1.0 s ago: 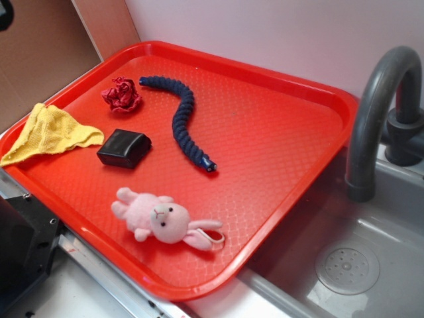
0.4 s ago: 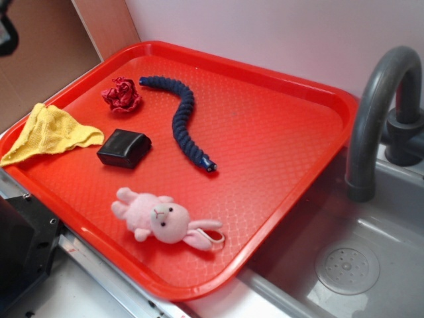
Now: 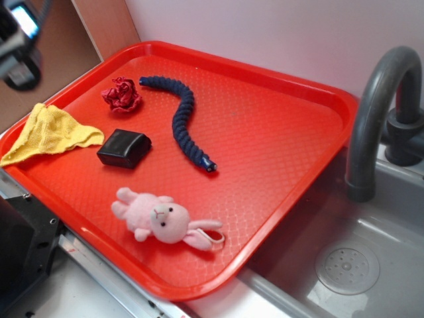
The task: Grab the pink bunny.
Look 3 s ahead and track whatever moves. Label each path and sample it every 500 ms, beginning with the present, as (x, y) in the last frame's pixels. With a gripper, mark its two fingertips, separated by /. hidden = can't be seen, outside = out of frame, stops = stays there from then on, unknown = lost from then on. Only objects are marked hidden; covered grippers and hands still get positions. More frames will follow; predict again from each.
pink plush bunny: (164, 219) (164, 219) (164, 219) (164, 219) (162, 216) (156, 187) (110, 81)
robot's right gripper: (41, 41)/(38, 76) (114, 119)/(95, 170) (145, 149)/(130, 201) (170, 172)/(156, 224) (178, 196)/(157, 246) (179, 204)/(165, 239) (117, 82)/(121, 106)

